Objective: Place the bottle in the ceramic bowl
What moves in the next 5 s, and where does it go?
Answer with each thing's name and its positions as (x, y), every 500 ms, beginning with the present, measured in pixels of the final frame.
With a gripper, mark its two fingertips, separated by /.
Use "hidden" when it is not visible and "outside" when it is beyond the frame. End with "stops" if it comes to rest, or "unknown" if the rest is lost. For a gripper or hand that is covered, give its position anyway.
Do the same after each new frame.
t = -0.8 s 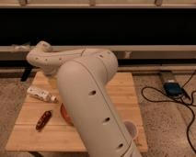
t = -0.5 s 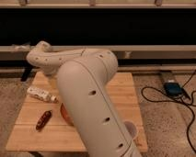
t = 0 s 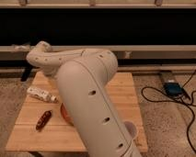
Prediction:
white plastic bottle: (42, 94) (42, 94) (42, 94) (42, 94) (42, 94) hidden hidden (42, 95) (43, 93) (49, 92) (59, 95)
robot's right gripper: (55, 89)/(56, 72) (55, 89)/(56, 72) (55, 89)/(56, 72) (55, 89)/(56, 72) (41, 94)/(42, 77) (32, 100)/(34, 84) (37, 101)/(40, 85) (40, 99)/(42, 91) (43, 94)/(43, 93) (48, 91)/(48, 89) (58, 98)/(59, 92)

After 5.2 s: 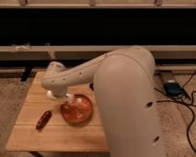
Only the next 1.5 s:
white plastic bottle: (63, 97) (70, 100) (72, 104) (72, 104)
robot's right gripper: (61, 103)/(63, 92) (67, 109)/(72, 90) (70, 110)/(75, 91) (68, 108)/(72, 88)

